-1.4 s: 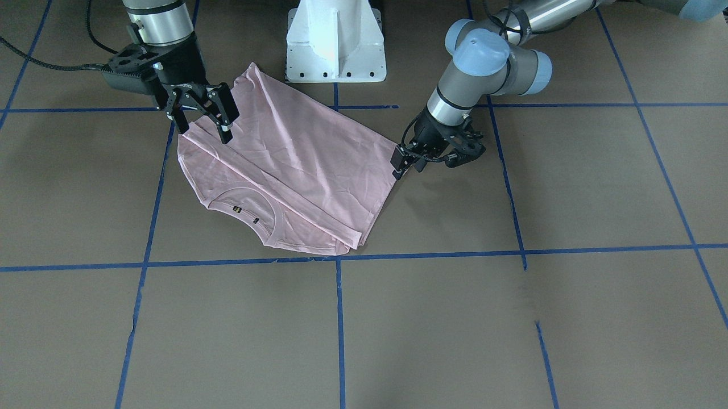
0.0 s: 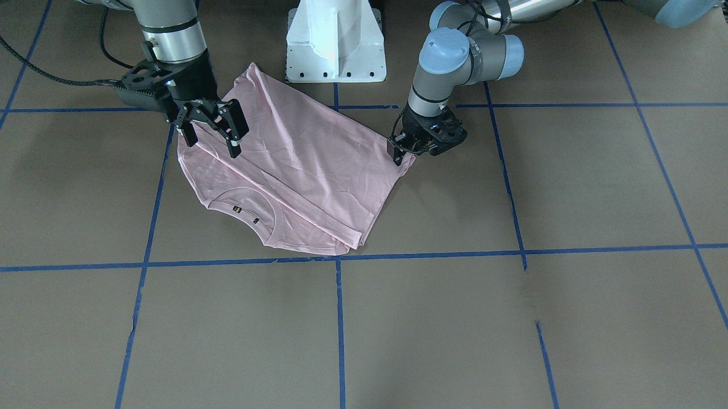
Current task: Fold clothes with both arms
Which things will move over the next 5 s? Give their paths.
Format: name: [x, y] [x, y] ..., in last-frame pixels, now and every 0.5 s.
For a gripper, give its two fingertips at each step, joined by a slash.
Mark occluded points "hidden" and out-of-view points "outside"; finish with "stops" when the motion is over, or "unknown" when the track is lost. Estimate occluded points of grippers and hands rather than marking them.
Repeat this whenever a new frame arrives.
pink T-shirt: [290, 167] [300, 174] [310, 182] [320, 189] [331, 210] [342, 231] [348, 243] stops
robot's left gripper: [416, 156]/[395, 166] [408, 161]/[403, 163] [412, 162]/[411, 163] [430, 200]/[429, 201] [427, 291]/[425, 292] [439, 325]/[431, 329] [463, 298]/[446, 305] stops
robot's right gripper: [236, 155]/[196, 145] [236, 157]/[196, 147] [238, 158]/[198, 148] [239, 156]/[198, 147] [234, 161]/[194, 150] [245, 169]/[205, 160] [293, 170]/[255, 161] [320, 149]/[292, 138] [322, 156]/[298, 145] [320, 155]/[296, 144] [314, 149]/[292, 137]

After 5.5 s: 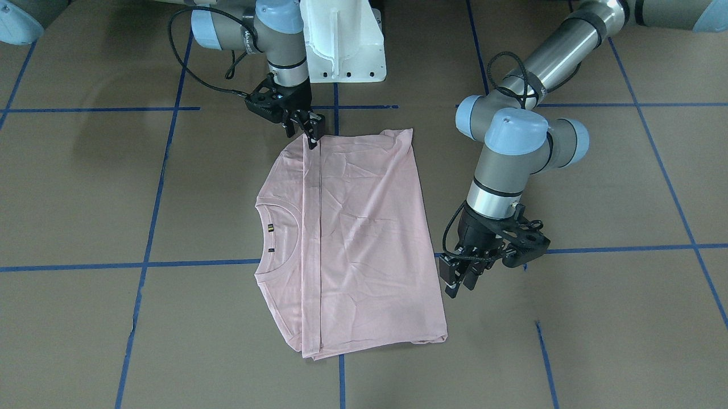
pink T-shirt: [348, 243] [348, 243] [348, 243] [348, 243] [348, 243] [348, 243] [346, 242] [345, 241] [345, 241] [343, 238] [334, 215]
robot's left gripper: [466, 292]/[449, 299] [466, 292]/[449, 299] [466, 292]/[448, 299] [466, 291]/[449, 298] [465, 291]/[448, 298] [453, 255]/[436, 261] [432, 171]/[418, 175] [414, 137]/[400, 143] [405, 128]/[390, 134] [397, 131]/[396, 132] [391, 103]/[391, 103]
robot's right gripper: [313, 147]/[293, 137] [313, 148]/[293, 137] [311, 148]/[294, 139] [307, 147]/[298, 142] [303, 144]/[303, 144] [303, 141]/[303, 141] [296, 135]/[295, 135] [293, 134]/[293, 134] [293, 134]/[293, 134] [293, 135]/[292, 135] [286, 106]/[286, 106]

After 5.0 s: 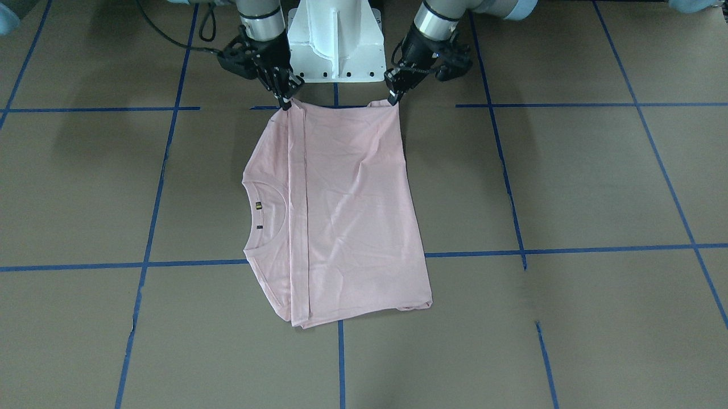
pink T-shirt: [334, 216] [330, 186] [334, 206] [337, 221] [339, 228] [342, 235] stops
robot's left gripper: [391, 104]/[391, 105] [389, 84]/[389, 84] [393, 150]/[392, 150] [403, 197]/[402, 197] [453, 301]/[443, 303] [506, 301]/[468, 303] [643, 293]/[598, 284] outside outside outside outside
robot's right gripper: [287, 107]/[287, 107] [272, 94]/[272, 94] [277, 179]/[277, 179] [282, 225]/[282, 225] [282, 300]/[272, 294] [229, 327]/[189, 310] [57, 336]/[5, 329] outside outside outside outside

